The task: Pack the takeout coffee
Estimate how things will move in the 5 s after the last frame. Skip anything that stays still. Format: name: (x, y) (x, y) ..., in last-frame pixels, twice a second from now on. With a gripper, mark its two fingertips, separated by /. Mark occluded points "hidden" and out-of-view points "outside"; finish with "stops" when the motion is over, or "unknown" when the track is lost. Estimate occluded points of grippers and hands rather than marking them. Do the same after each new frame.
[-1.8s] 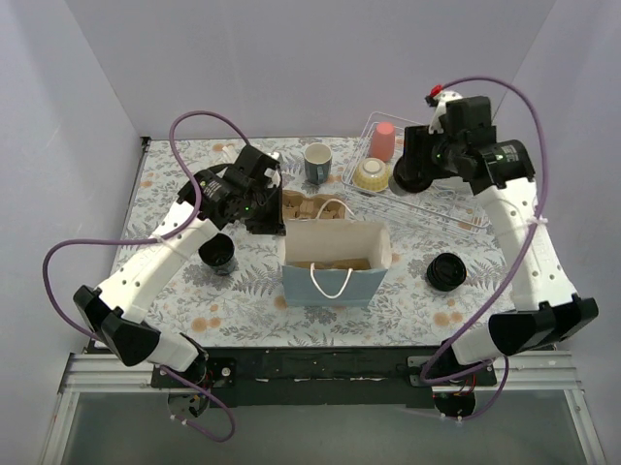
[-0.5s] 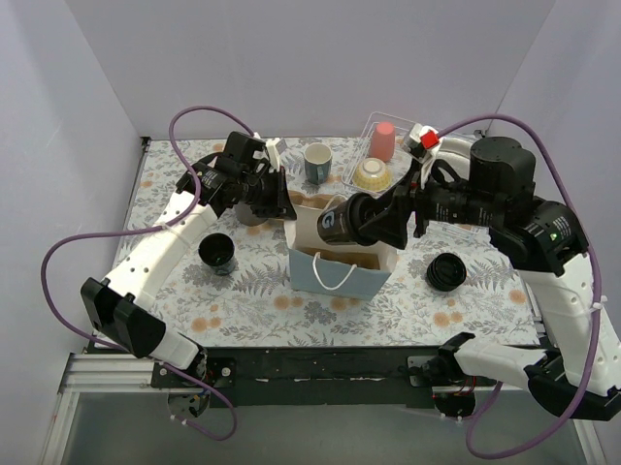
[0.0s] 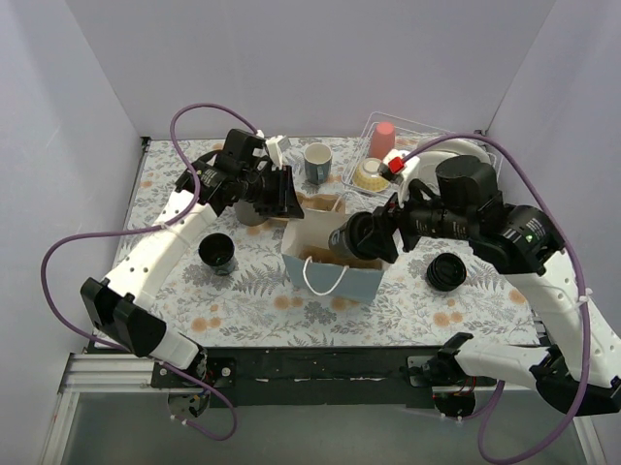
black lidded coffee cup: (354, 238) (351, 259) (340, 277) (341, 274) hidden hidden hidden hidden hidden hidden hidden
robot's left gripper: (296, 215)/(304, 214) (281, 226)/(299, 223) (279, 239)/(292, 237) (287, 237)/(289, 237) (293, 235)/(295, 236) (274, 250)/(289, 253) (267, 267)/(283, 268) (279, 267)/(282, 267) (285, 264)/(287, 265) (287, 267)/(288, 267) (287, 271)/(289, 271)
robot's right gripper: (359, 244)/(375, 221) (352, 268)/(369, 244) (338, 285)/(355, 259) (339, 274)/(357, 247) (346, 281)/(359, 252) (344, 292)/(355, 262) (339, 290)/(351, 261) (333, 289)/(344, 260) (327, 285)/(334, 255) (332, 274)/(337, 246) (331, 279)/(335, 251)

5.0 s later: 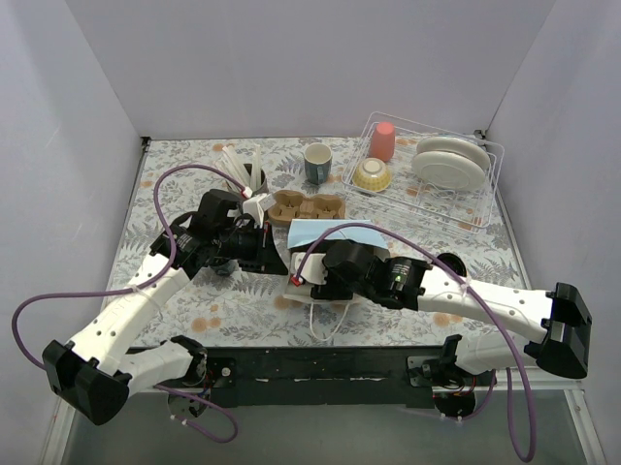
robot's right gripper: (331, 278)/(335, 251) (330, 274)/(330, 245) (332, 274)/(328, 247) (334, 272)/(330, 246) (333, 267)/(329, 241) (351, 260)/(348, 234) stops

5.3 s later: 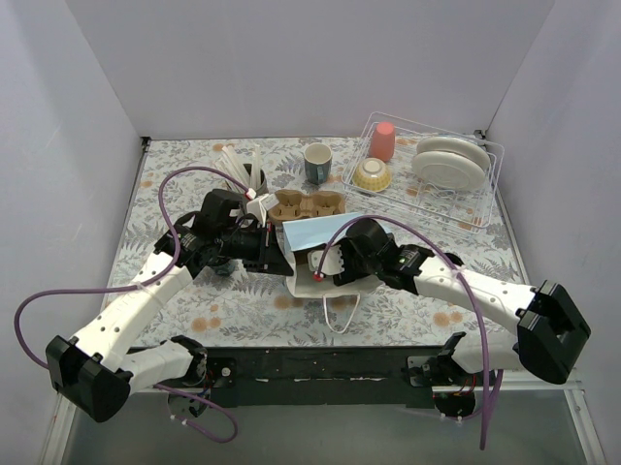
blue paper bag: (337, 256) (338, 257) (338, 253) (336, 249) (333, 246) (335, 238) stops
robot's left gripper: (292, 272)/(294, 272) (294, 271)/(296, 271) (297, 264)/(298, 263) (297, 262)/(298, 261) (294, 247)/(307, 243) (287, 215)/(308, 210) (253, 161)/(282, 155) (253, 152)/(267, 148) (246, 152)/(258, 149) (241, 155)/(255, 152) (242, 158)/(253, 156)
robot's right gripper: (349, 258)/(346, 233) (352, 264)/(348, 231) (346, 262)/(342, 228) (342, 260)/(339, 226) (341, 245)/(344, 209) (340, 210)/(358, 176) (342, 200)/(370, 179) (358, 211)/(386, 191) (358, 213)/(385, 190) stops

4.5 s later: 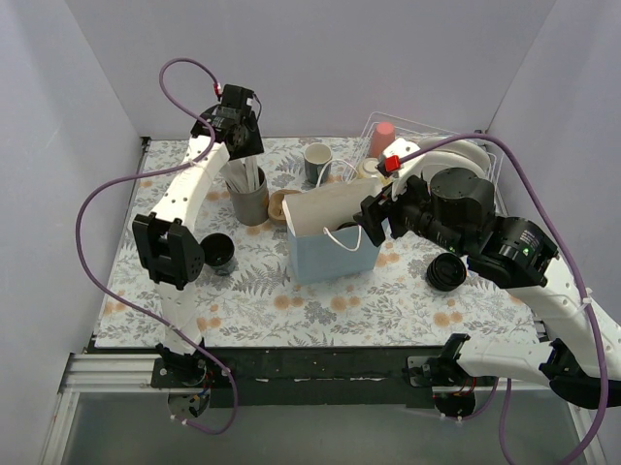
robot's left gripper: (241, 155)/(255, 152) (242, 158)/(253, 156) (240, 158)/(249, 156) (242, 155)/(250, 153) (245, 149)/(253, 148) (249, 152)/(255, 151) (250, 154)/(252, 154) (244, 157)/(246, 156) (252, 148)/(264, 145) (256, 147)/(263, 145) (259, 147)/(261, 146)

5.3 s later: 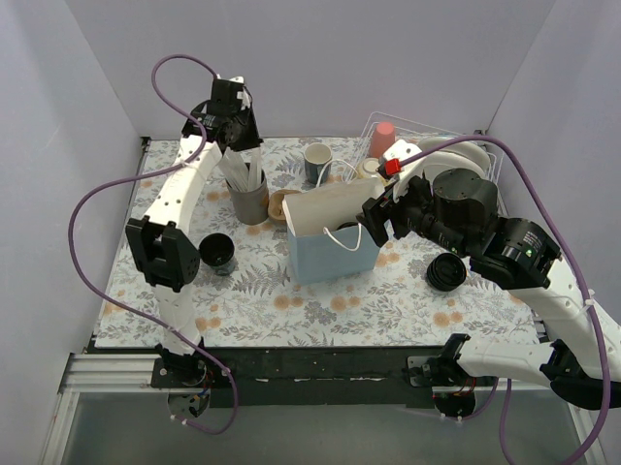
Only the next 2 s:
white wrapped straw: (254, 174) (254, 154) (274, 141) (289, 174) hidden
robot's left gripper: (256, 144)/(258, 143) (242, 117)/(245, 116) (242, 88)/(245, 88) (266, 135)/(267, 135) (268, 164)/(292, 157)
robot's right gripper: (357, 214)/(384, 189) (358, 211)/(385, 187) (364, 205)/(393, 184) (377, 202)/(408, 183) (375, 218)/(406, 200)

